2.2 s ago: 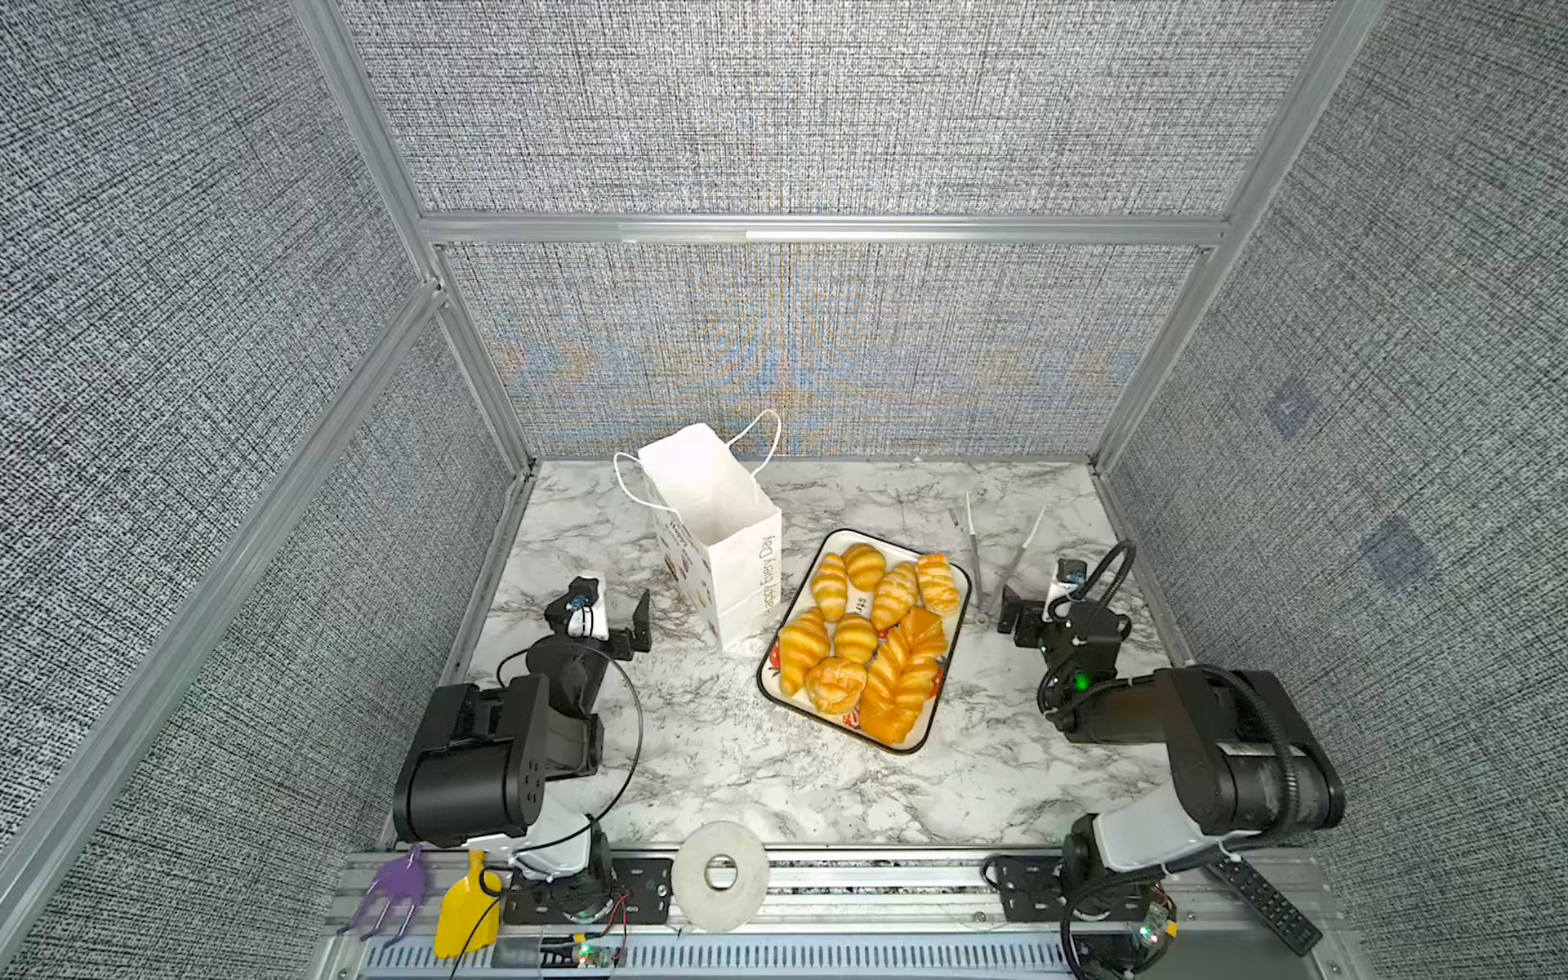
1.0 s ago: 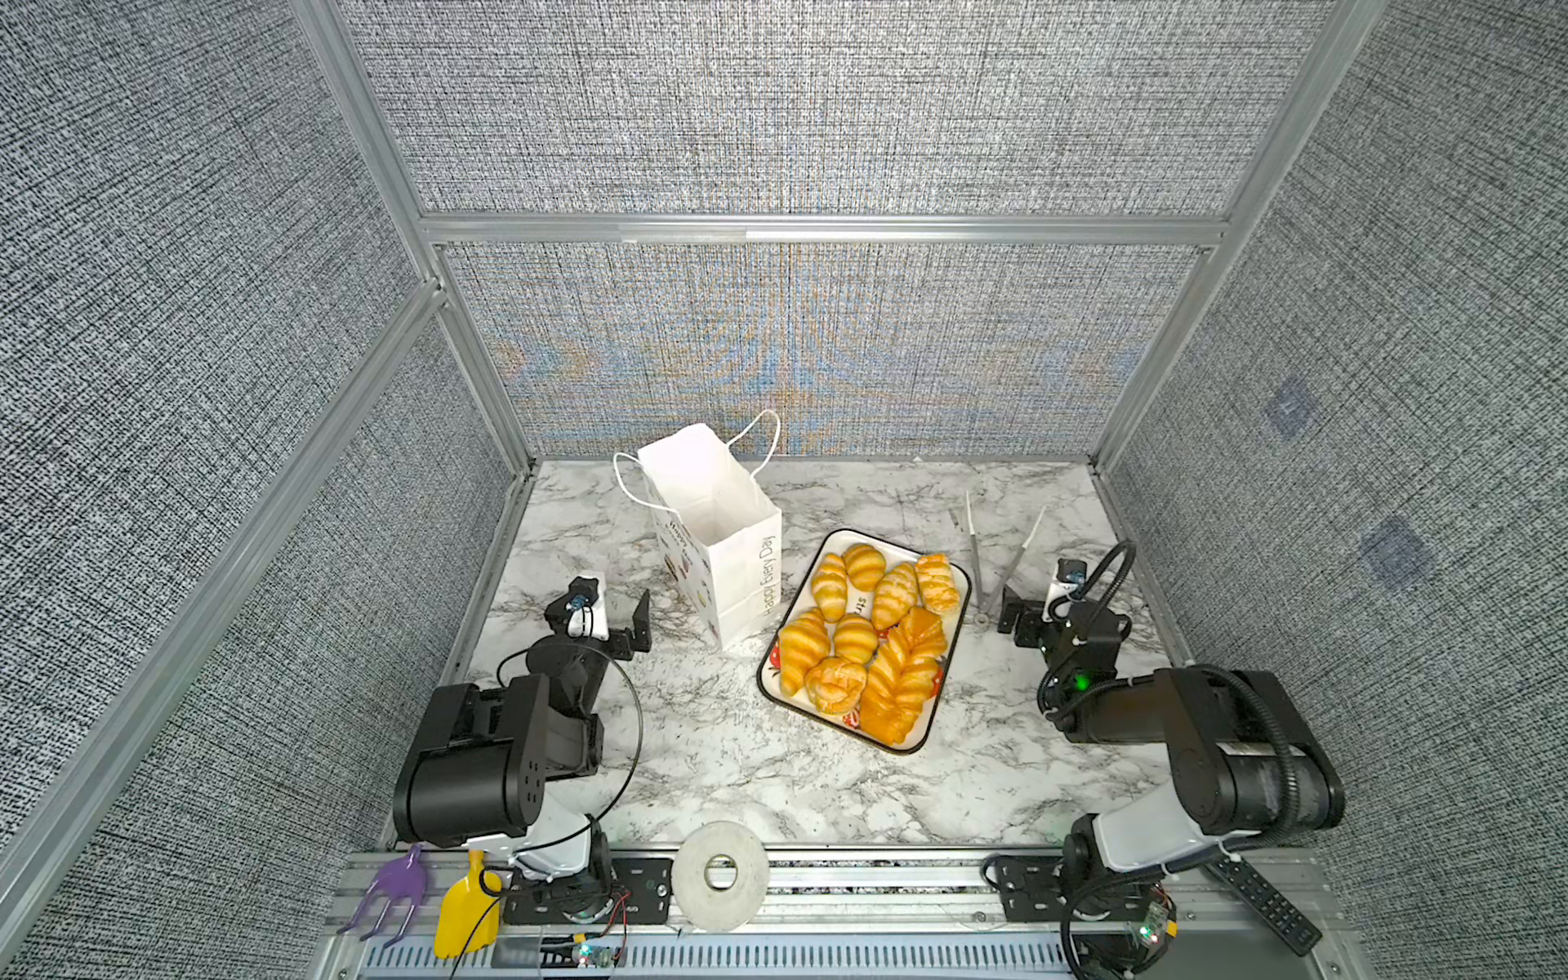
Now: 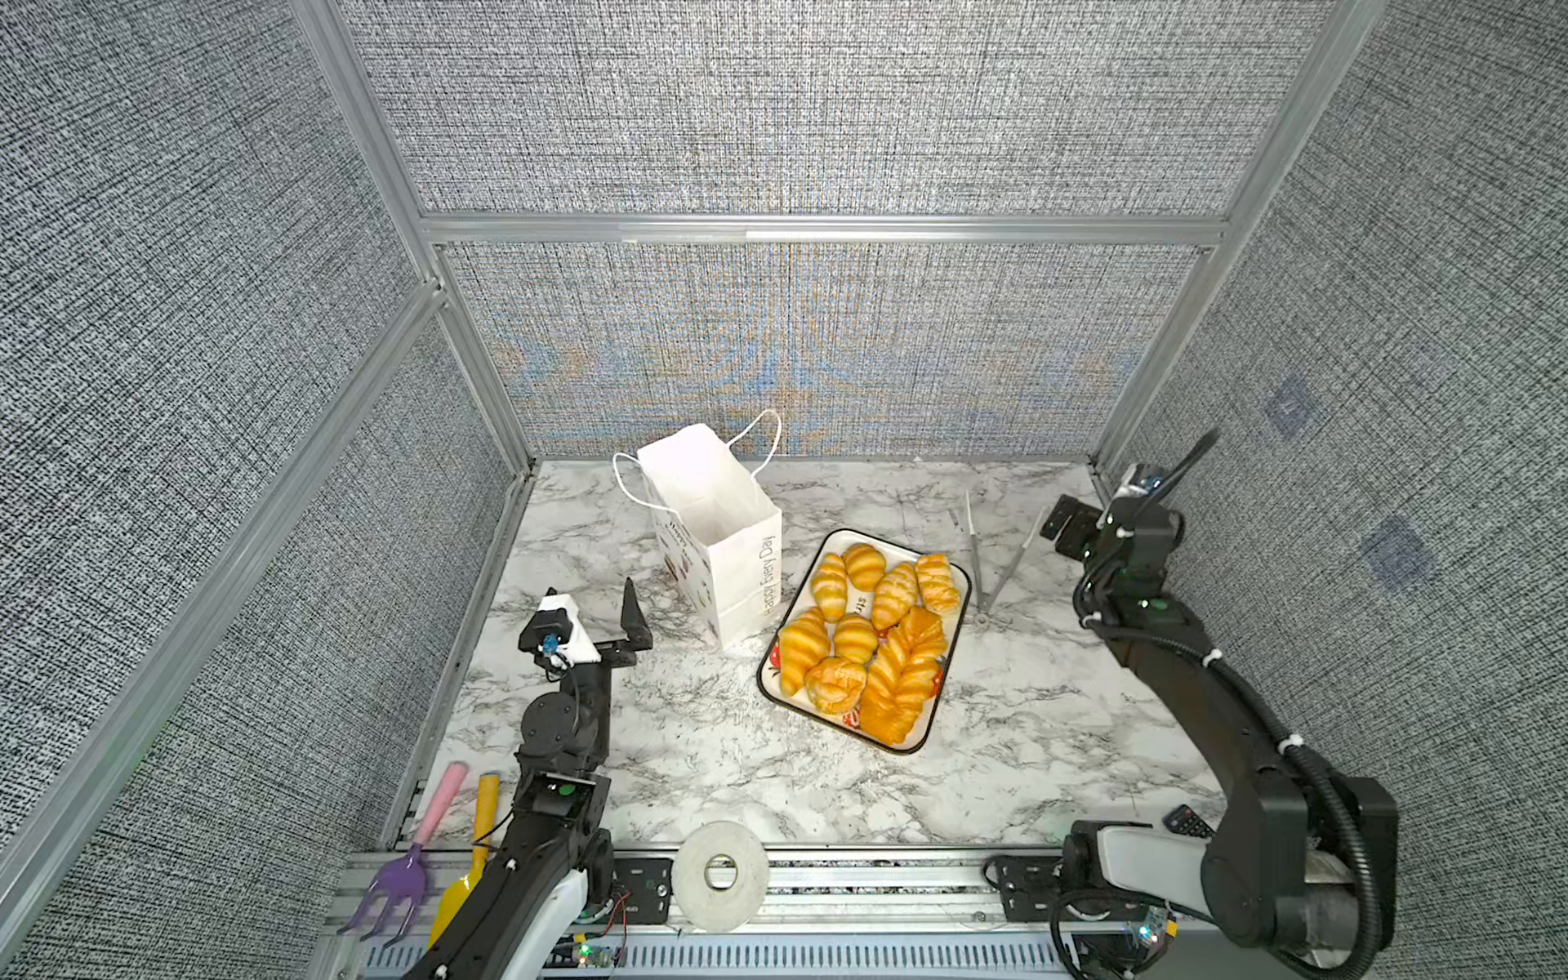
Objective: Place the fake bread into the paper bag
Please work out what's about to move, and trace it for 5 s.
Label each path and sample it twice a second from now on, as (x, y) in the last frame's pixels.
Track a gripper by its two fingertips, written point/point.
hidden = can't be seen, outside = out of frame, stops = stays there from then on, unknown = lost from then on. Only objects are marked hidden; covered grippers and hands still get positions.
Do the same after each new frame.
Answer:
left gripper: (627, 576)/(554, 586) (642, 532)/(592, 539) (658, 488)/(631, 492) (657, 471)/(644, 473) (641, 475)/(633, 474) stops
right gripper: (1044, 524)/(1102, 537) (1031, 527)/(1090, 541) (1019, 530)/(1078, 545) (1004, 538)/(1064, 552) (992, 550)/(1053, 561) (977, 558)/(1040, 569) (961, 562)/(1027, 573) stops

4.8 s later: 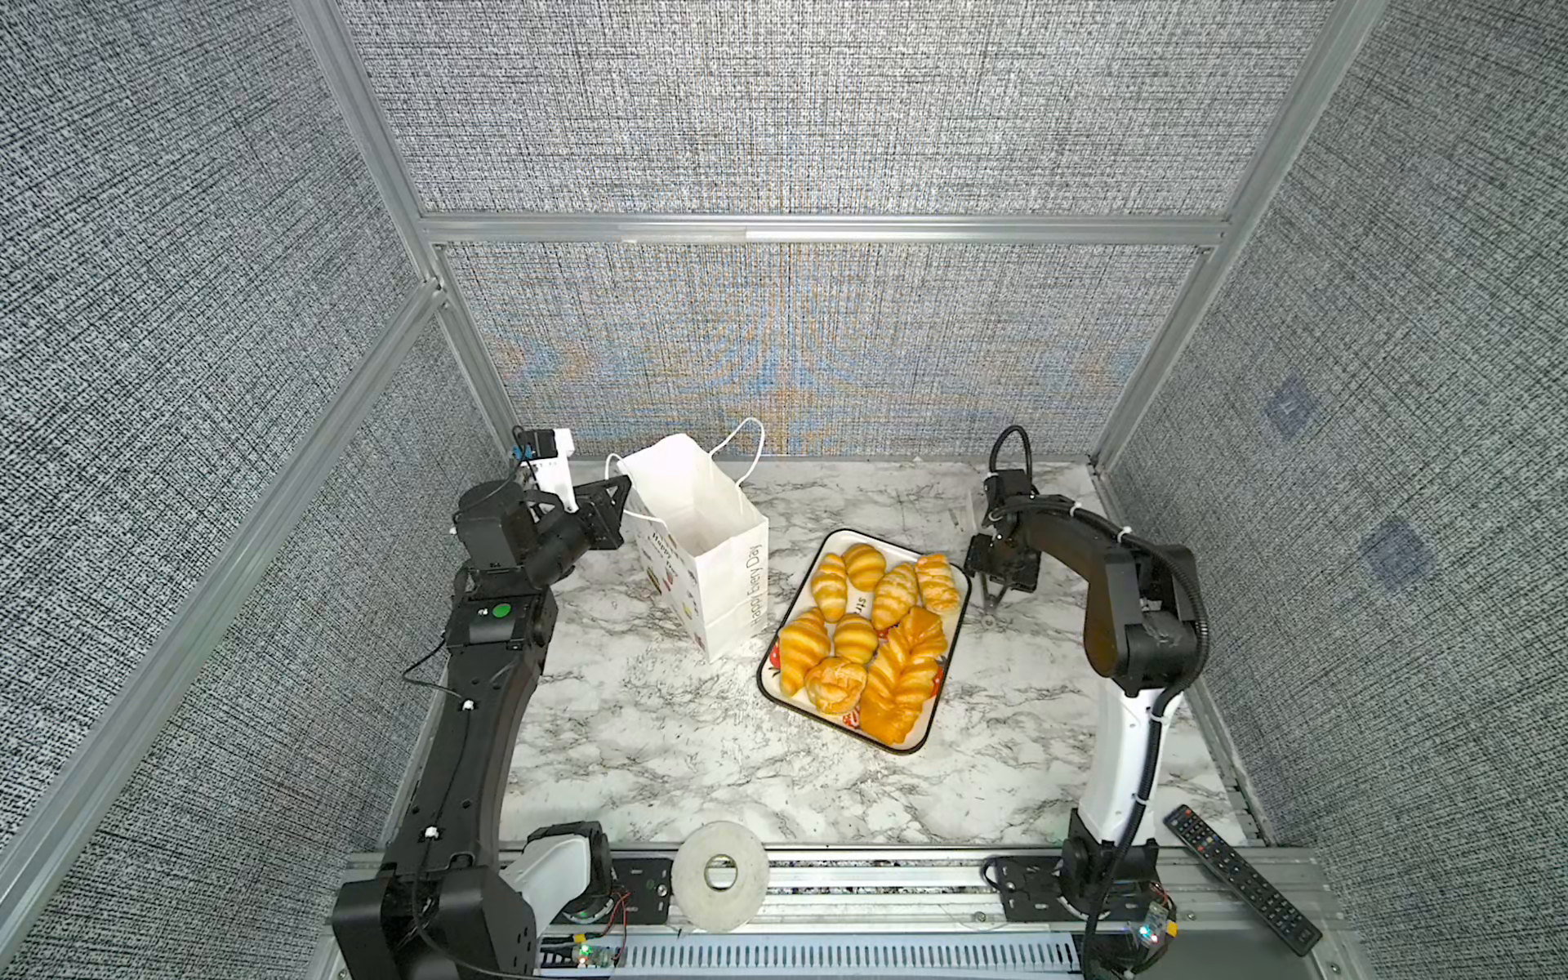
tongs with white slotted tips: (995, 554) (997, 554) (1004, 554) (1019, 548) (1019, 548) (995, 563) (976, 583) (966, 600) stops
right gripper: (968, 568)/(1014, 576) (970, 573)/(1017, 581) (980, 576)/(1024, 583) (995, 574)/(1039, 581) (995, 578)/(1039, 582) (979, 594)/(1018, 590) (967, 609)/(1002, 601) (961, 621)/(994, 612) stops

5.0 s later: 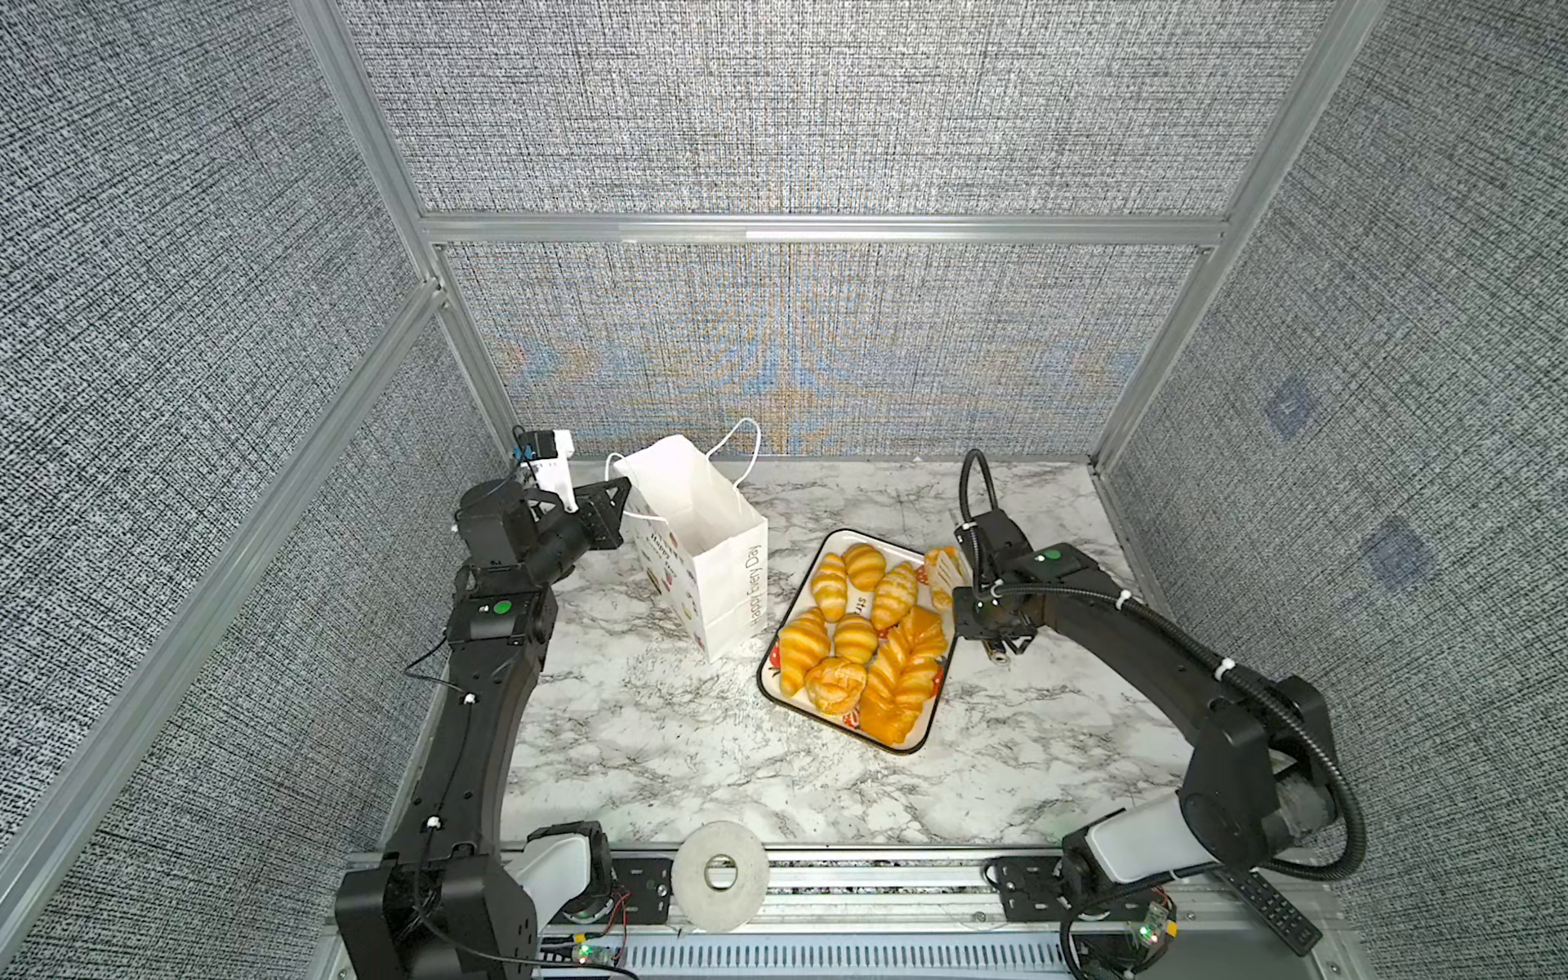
tongs with white slotted tips: (970, 598) (972, 568) (954, 527) (903, 488) (827, 474) (770, 495) (753, 521) stops
small ridged bread piece: (943, 576) (941, 539) (918, 489) (851, 439) (763, 423) (699, 450) (689, 483) (708, 490) (718, 491) (715, 512) hidden
right gripper: (958, 622)/(987, 612) (963, 597)/(991, 587) (950, 558)/(975, 548) (899, 519)/(925, 508) (827, 506)/(851, 493) (770, 522)/(792, 508) (753, 543)/(773, 527) (764, 542)/(784, 525) (769, 539)/(789, 524) (761, 539)/(791, 519) (755, 536)/(789, 514)

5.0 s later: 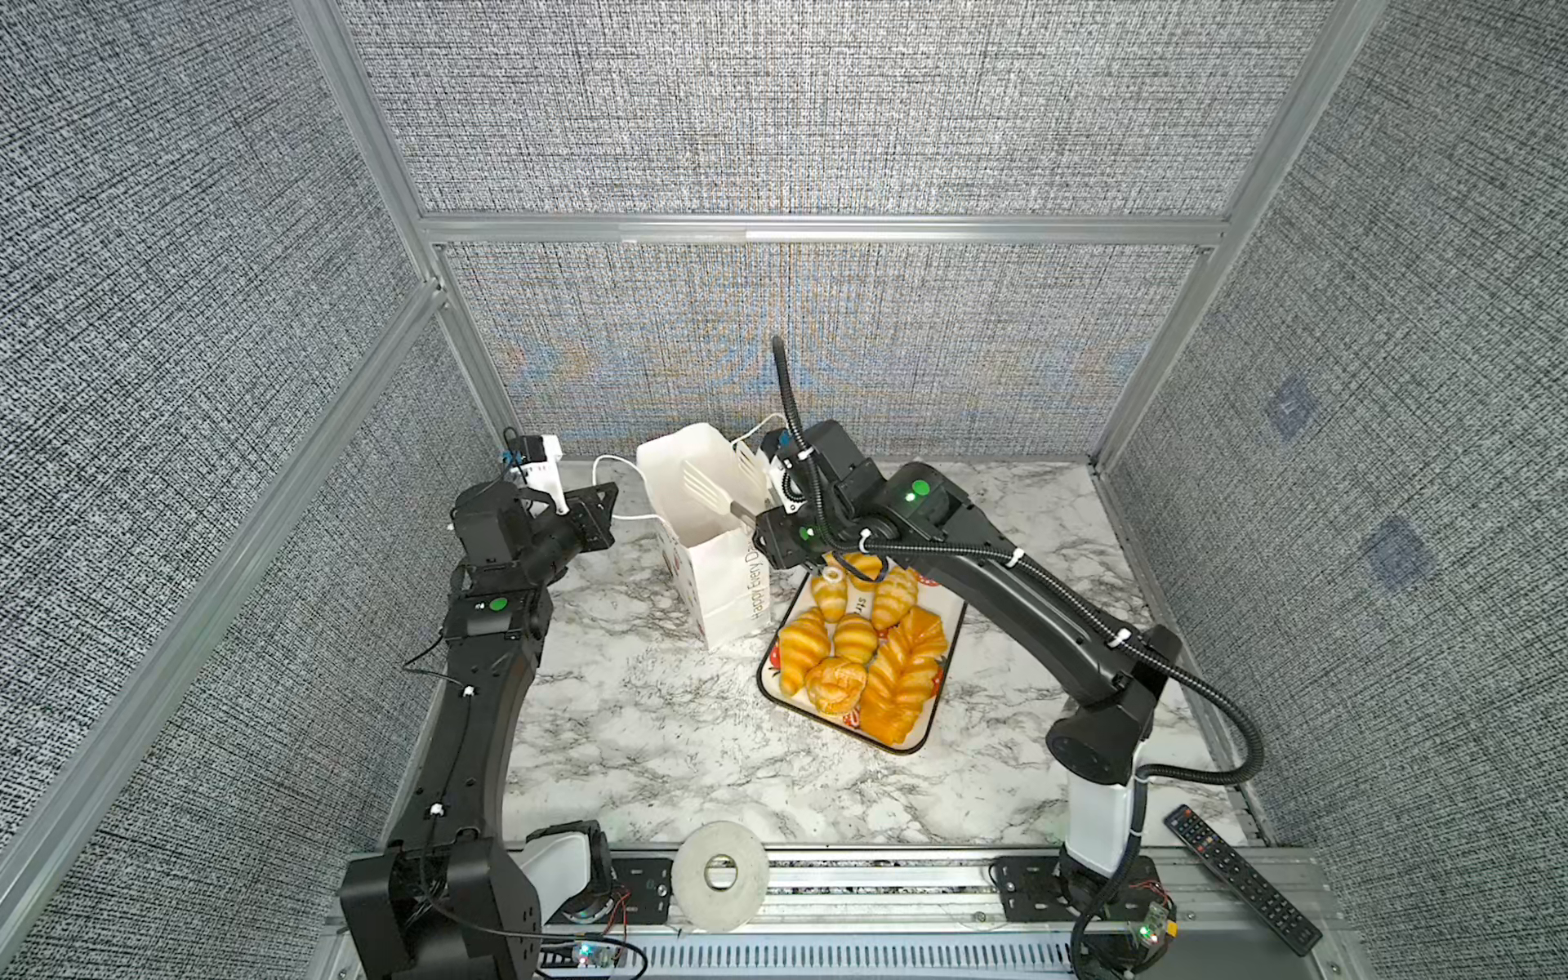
tongs with white slotted tips: (764, 517) (768, 499) (798, 479) (848, 470) (913, 485) (956, 524) (965, 566) (963, 600) (954, 610) (943, 612) (929, 610)
right gripper: (755, 537)/(789, 514) (758, 527)/(793, 507) (788, 509)/(825, 492) (835, 502)/(875, 488) (897, 517)/(936, 502) (941, 556)/(980, 544) (946, 595)/(987, 583) (943, 622)/(985, 610) (938, 628)/(979, 616) (929, 630)/(966, 617) (919, 632)/(951, 615)

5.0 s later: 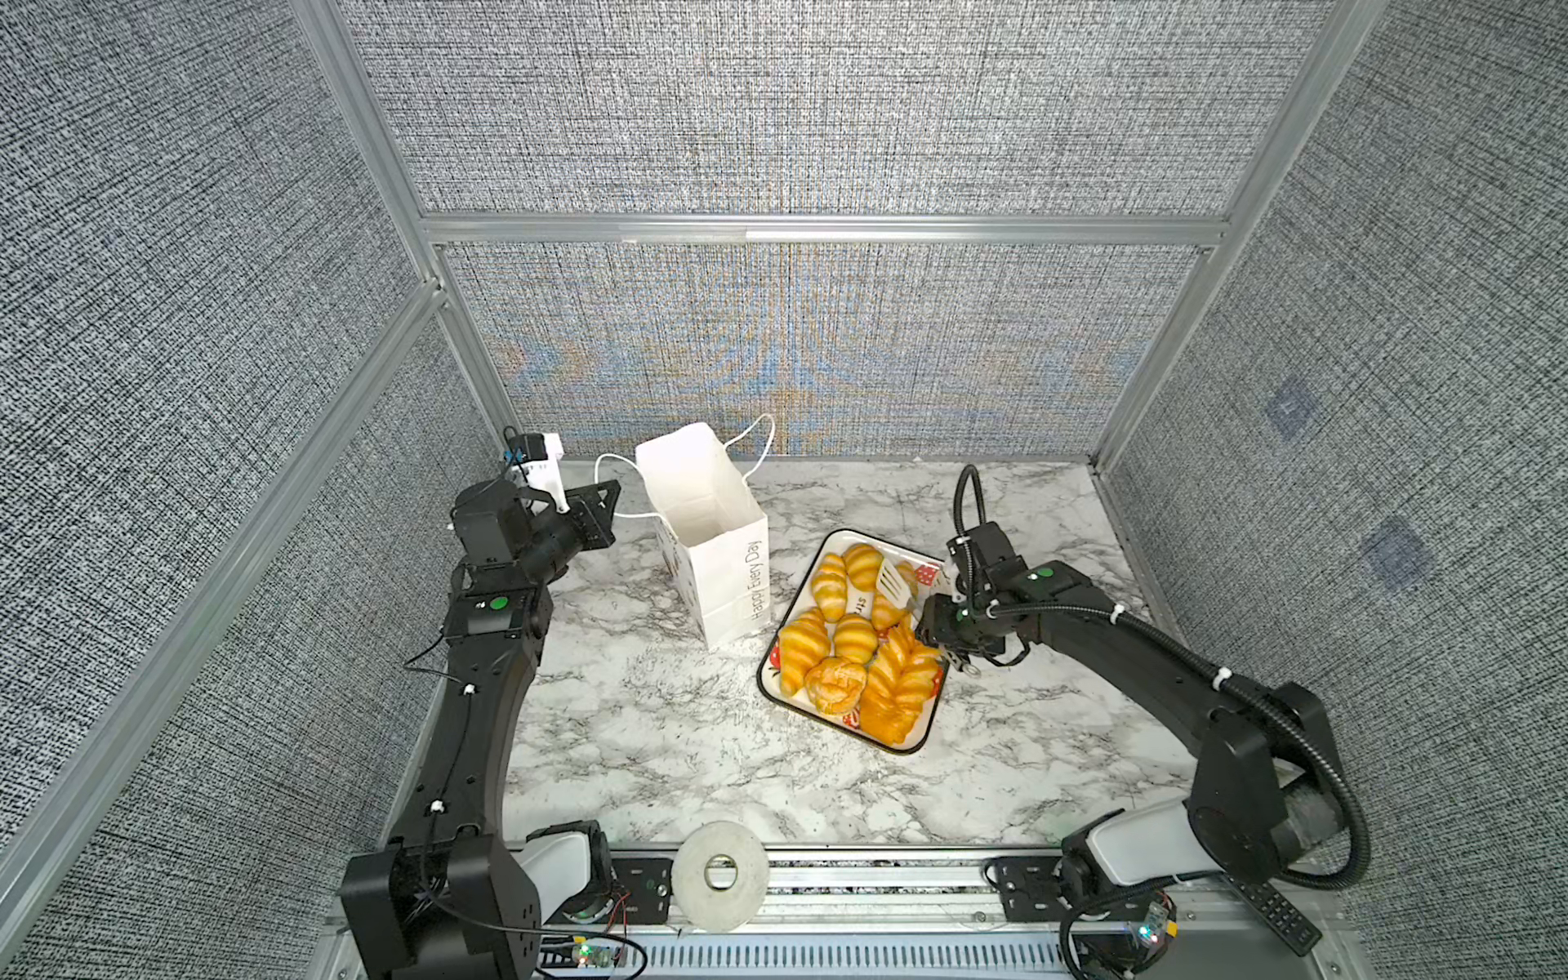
tongs with white slotted tips: (929, 610) (924, 610) (924, 610) (929, 608) (943, 595) (943, 568) (932, 545) (907, 528) (860, 520) (813, 520) (792, 522)
striped croissant bread: (894, 595) (894, 595) (894, 595) (894, 593) (906, 581) (903, 544) (884, 509) (847, 482) (788, 472) (738, 476) (720, 483)
right gripper: (919, 632)/(951, 615) (911, 630)/(941, 615) (911, 627)/(938, 612) (919, 625)/(943, 612) (931, 617)/(956, 605) (931, 590)/(957, 582) (922, 569)/(949, 561) (899, 553)/(924, 544) (851, 546)/(877, 536) (807, 544)/(833, 534) (788, 544)/(813, 534)

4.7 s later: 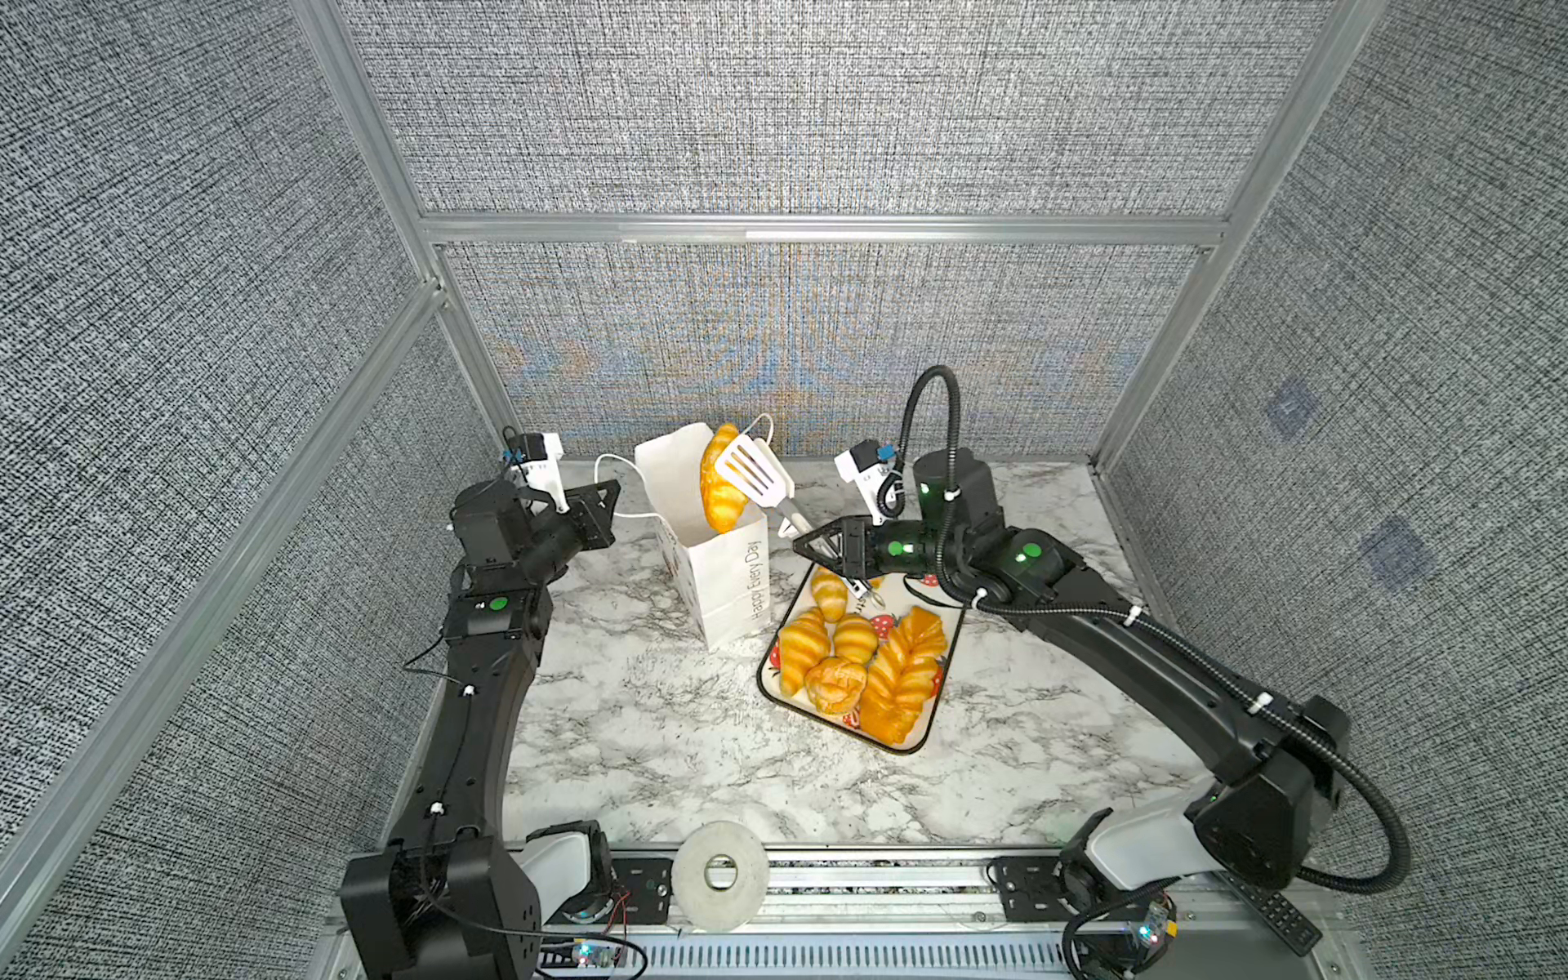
tongs with white slotted tips: (796, 522) (789, 523) (782, 524) (782, 524) (784, 524) (787, 524) (787, 514) (807, 500) (851, 494) (902, 490) (921, 514)
right gripper: (794, 544)/(818, 534) (785, 544)/(810, 534) (775, 544)/(802, 534) (775, 544)/(802, 533) (776, 544)/(806, 529) (774, 541)/(808, 527) (775, 536)/(809, 521) (794, 526)/(829, 512) (836, 519)/(872, 506) (882, 512)/(921, 502) (902, 537)/(941, 527)

